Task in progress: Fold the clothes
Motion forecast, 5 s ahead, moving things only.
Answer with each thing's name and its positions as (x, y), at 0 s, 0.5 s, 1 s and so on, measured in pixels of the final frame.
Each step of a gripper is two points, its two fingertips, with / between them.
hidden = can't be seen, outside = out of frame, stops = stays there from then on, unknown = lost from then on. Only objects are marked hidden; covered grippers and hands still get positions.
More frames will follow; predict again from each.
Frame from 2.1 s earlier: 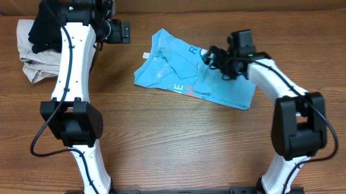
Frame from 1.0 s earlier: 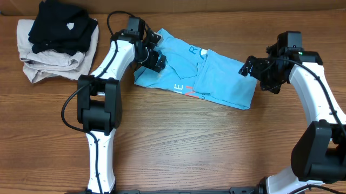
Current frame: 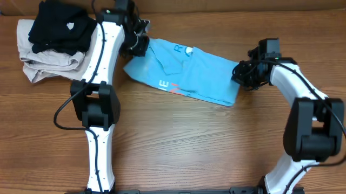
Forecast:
light blue printed T-shirt: (185, 72) (183, 71) (197, 73) (208, 77) stops
robot's left gripper: (144, 52)/(144, 52) (157, 45)/(157, 45) (212, 60)/(212, 60) (232, 67)/(232, 67) (226, 63)/(236, 69) (207, 29)/(234, 40) outside (90, 10)/(120, 3) stops
robot's right gripper: (232, 79)/(232, 79) (225, 82)/(225, 82) (224, 82)/(224, 82) (223, 81)/(223, 81) (279, 46)/(281, 49) (277, 47)/(281, 52) (188, 60)/(200, 59) (178, 67)/(186, 67) (182, 68)/(188, 68) (190, 65)/(190, 65) (229, 48)/(229, 48)

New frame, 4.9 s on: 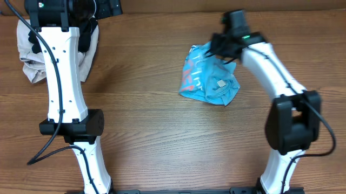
light blue printed T-shirt: (209, 75) (209, 76) (209, 76) (209, 76) (212, 77) (213, 80) (214, 81) (214, 81) (192, 81) (176, 80) (168, 80)
robot's left gripper: (90, 10)/(120, 3) (90, 10)/(120, 3) (94, 17)/(123, 10) (95, 18)/(123, 11) (95, 20)/(123, 14) (96, 27)/(126, 25) (160, 47)/(182, 56) (190, 74)/(208, 87) (149, 64)/(168, 78) (134, 42)/(156, 55) (170, 59)/(187, 78)
robot's right gripper: (216, 48)/(216, 48) (241, 57)/(252, 61) (207, 82)/(217, 83) (217, 94)/(219, 94) (245, 97)/(245, 97) (239, 117)/(253, 123) (247, 81)/(266, 91) (257, 78)/(276, 90) stops

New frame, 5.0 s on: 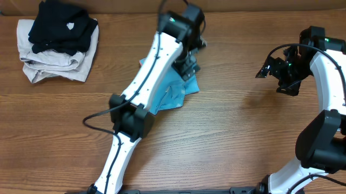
light blue printed T-shirt: (168, 80) (168, 80) (168, 80) (166, 79) (147, 72) (79, 44) (38, 35) (29, 35) (41, 32) (52, 29) (59, 27)
robot's left gripper: (170, 59)/(187, 78) (169, 73)/(186, 90) (175, 82)/(191, 99) (176, 83)/(180, 87) (166, 74)/(166, 75) (80, 6)/(81, 6) (1, 7)/(2, 7) (36, 13)/(37, 12) (74, 23)/(99, 18) (69, 10)/(98, 4) (87, 7)/(121, 4)
robot's right gripper: (256, 78)/(276, 90) (256, 77)/(276, 90) (256, 77)/(276, 90) (256, 77)/(277, 89) (256, 77)/(277, 89) (256, 78)/(276, 91) (255, 79)/(275, 92) (254, 79)/(274, 92) (254, 79)/(274, 93) (264, 62)/(286, 74) (287, 59)/(322, 67)

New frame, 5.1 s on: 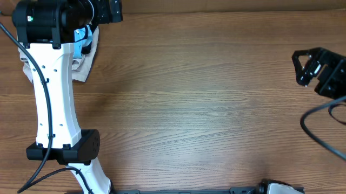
robot's left gripper: (88, 7)/(121, 4) (88, 7)/(121, 4) (88, 7)/(122, 5) (89, 7)/(122, 5) (89, 7)/(122, 5) (89, 7)/(122, 5) (84, 32)/(118, 29) (99, 79)/(129, 82) (100, 107)/(129, 112) (103, 112)/(131, 117) (103, 112)/(131, 117)
robot's right gripper: (289, 61)/(324, 70) (293, 61)/(325, 77) (290, 56)/(324, 65) (247, 106)/(271, 108) (246, 109)/(269, 111) stops

